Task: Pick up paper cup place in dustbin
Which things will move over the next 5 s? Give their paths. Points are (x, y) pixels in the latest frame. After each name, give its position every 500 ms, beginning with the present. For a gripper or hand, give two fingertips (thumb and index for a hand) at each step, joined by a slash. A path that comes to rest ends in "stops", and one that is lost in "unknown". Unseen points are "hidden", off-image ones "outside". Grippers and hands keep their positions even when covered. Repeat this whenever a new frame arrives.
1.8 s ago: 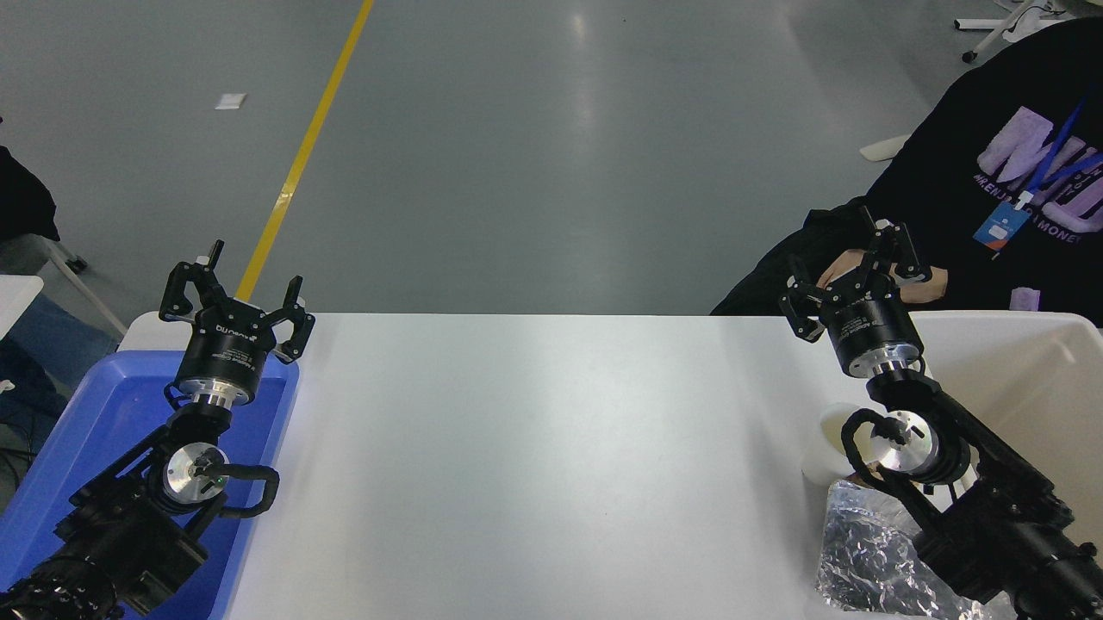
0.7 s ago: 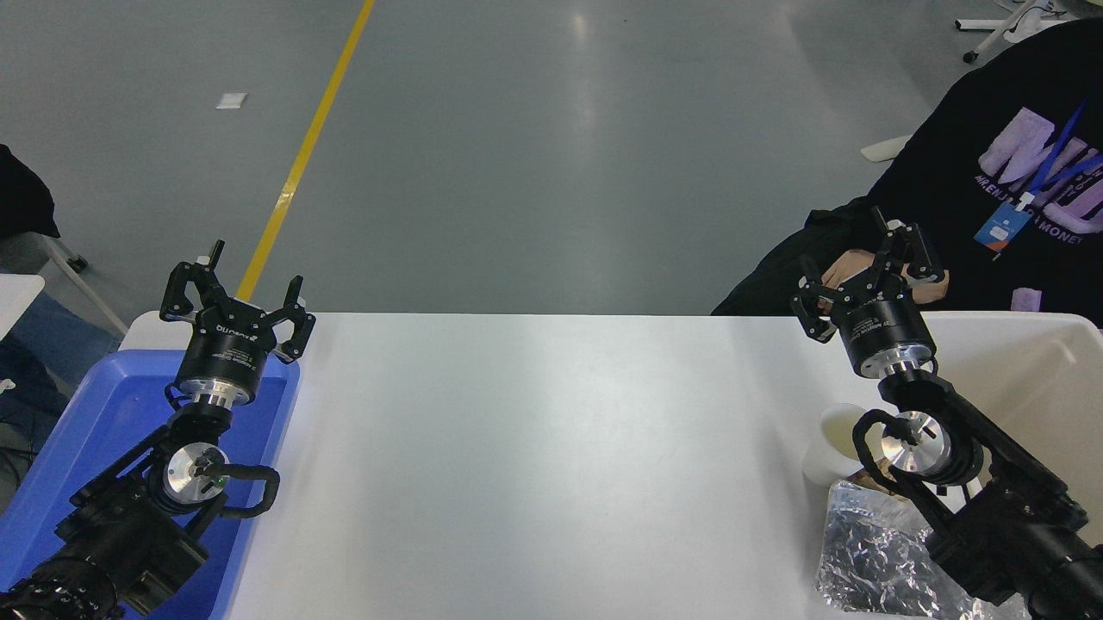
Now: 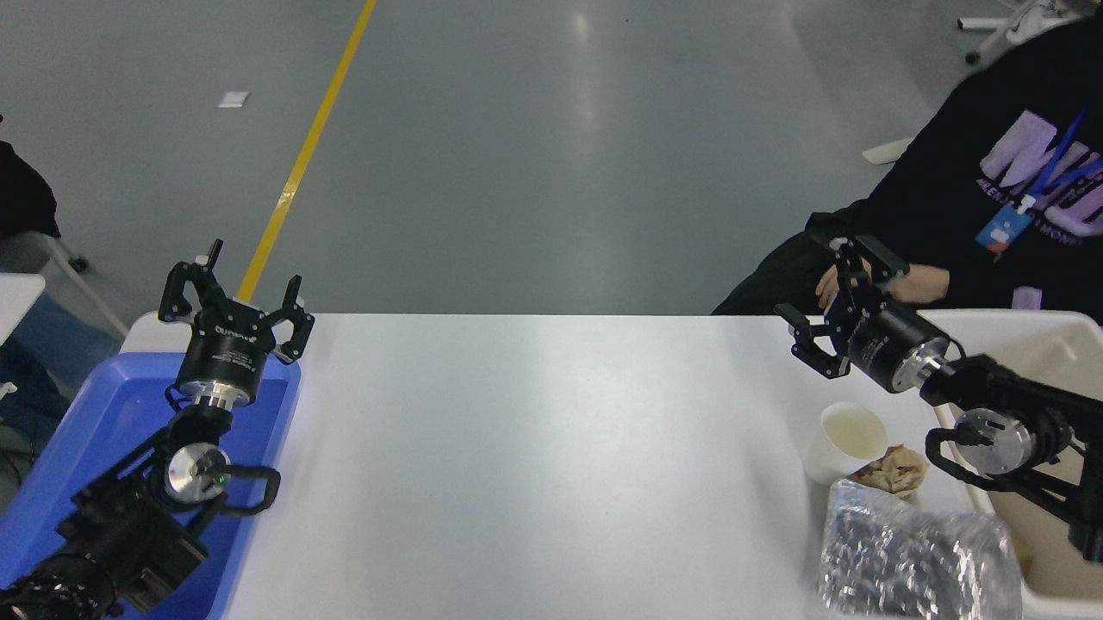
robot's right gripper: (802, 245)/(777, 310) (791, 278)/(824, 333) (778, 300)/(853, 324) (807, 280)/(897, 287) (827, 286)/(920, 289) (837, 331)/(927, 336) (832, 392)/(909, 399) (842, 415)/(914, 423) (845, 428)/(916, 436) (852, 431)/(903, 438) (869, 438)/(883, 439)

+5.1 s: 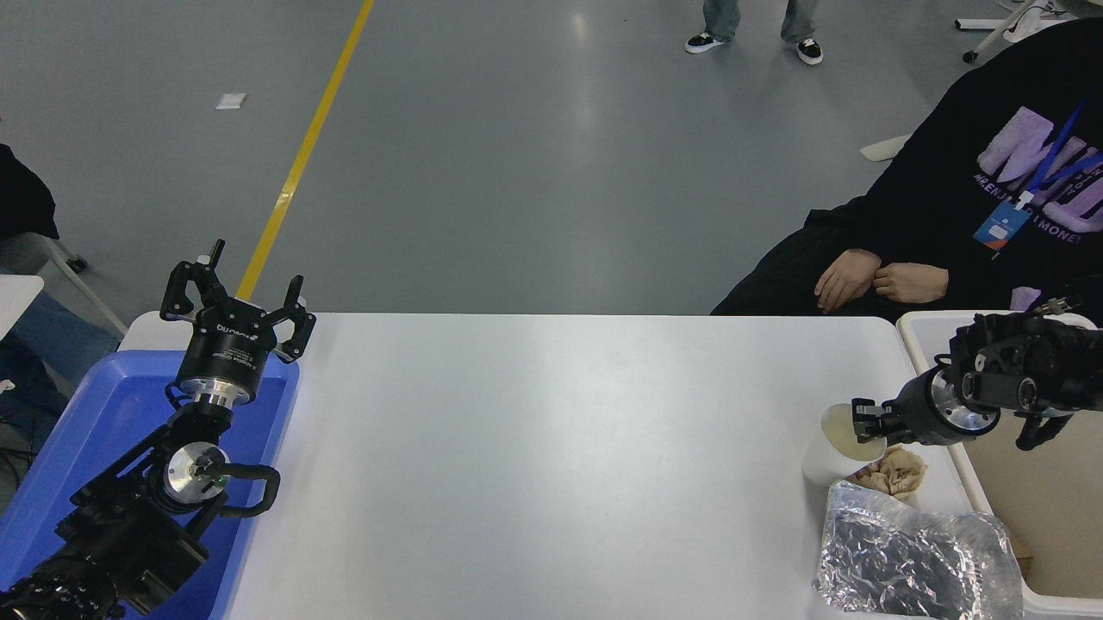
white paper cup: (843, 444) (841, 441) (833, 436) (801, 422) (784, 301) (799, 242) (848, 234) (977, 275) (1048, 337) (1062, 386) (1067, 415)
human hand on the right: (884, 269)/(874, 282) (884, 269)/(874, 282) (884, 269)/(874, 282) (884, 267)/(874, 281) (884, 268)/(874, 282) (884, 269)/(874, 282) (884, 267)/(872, 281) (1026, 171)/(985, 167) (1004, 173)/(979, 178) (990, 169)/(969, 175) (991, 160)/(969, 164)
robot's right gripper: (872, 438)/(878, 439) (872, 442)/(872, 442) (868, 440)/(868, 440) (836, 426)/(836, 426) (820, 288)/(820, 288) (841, 237)/(841, 237) (889, 233)/(889, 233) (1036, 288)/(1036, 288) outside outside (1100, 437)/(1100, 437)

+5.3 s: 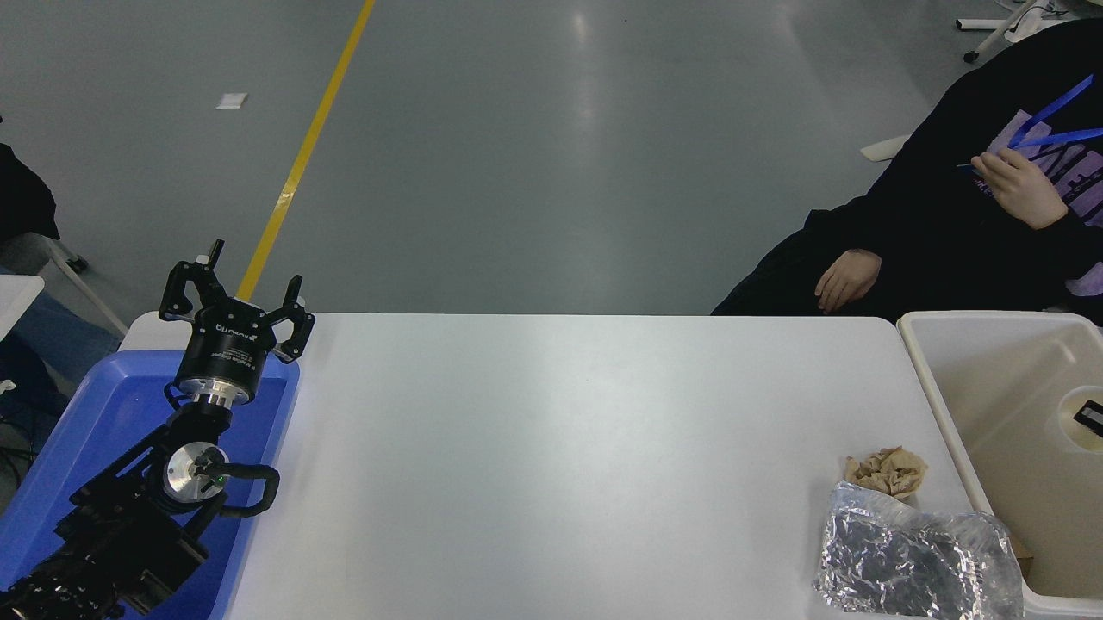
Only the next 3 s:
human hand on the left: (858, 296)/(825, 312) (854, 299)/(817, 310) (853, 296)/(815, 305) (885, 283)/(847, 288) (920, 271)/(885, 271) stops
human hand on the right: (1003, 150)/(981, 153) (1038, 99)/(1020, 97) (1017, 111)/(999, 111) (1026, 106)/(1006, 112) (1044, 99)/(1023, 105) (1046, 102)/(1025, 105) outside
robot's right gripper: outside outside outside (1071, 386)/outside (973, 355)/(1055, 394) (857, 328)/(946, 349) (799, 326)/(892, 336)

